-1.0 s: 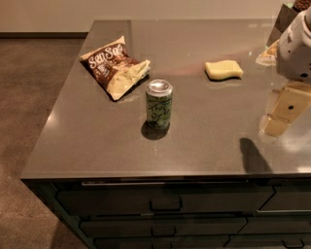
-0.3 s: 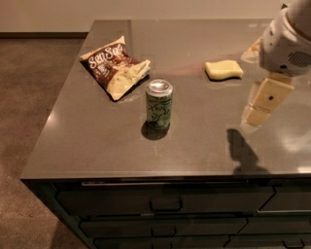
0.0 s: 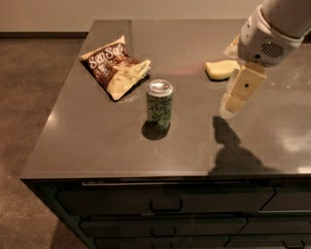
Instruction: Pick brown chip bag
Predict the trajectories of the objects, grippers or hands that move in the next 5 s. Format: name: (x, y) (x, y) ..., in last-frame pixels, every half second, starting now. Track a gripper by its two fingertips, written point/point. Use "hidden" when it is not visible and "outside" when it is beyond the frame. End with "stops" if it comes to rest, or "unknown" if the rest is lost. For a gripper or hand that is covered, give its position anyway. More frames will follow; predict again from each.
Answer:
robot gripper: (225, 116)/(225, 53) (199, 98)/(203, 43) (179, 89)/(188, 38) (163, 83)/(177, 36) (147, 79)/(163, 36) (127, 78)/(144, 37) (113, 82)/(130, 42) (114, 87)/(129, 51) (117, 91)/(130, 59) (118, 90)/(127, 68) (119, 89)/(125, 77)

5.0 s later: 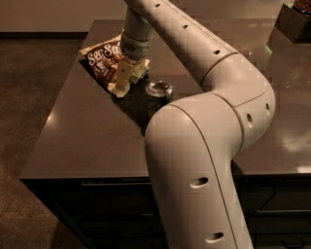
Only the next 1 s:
brown chip bag: (115, 65) (121, 50) (126, 35)
robot gripper: (119, 89)/(125, 77) (124, 71)/(130, 60) (129, 53)/(135, 43)

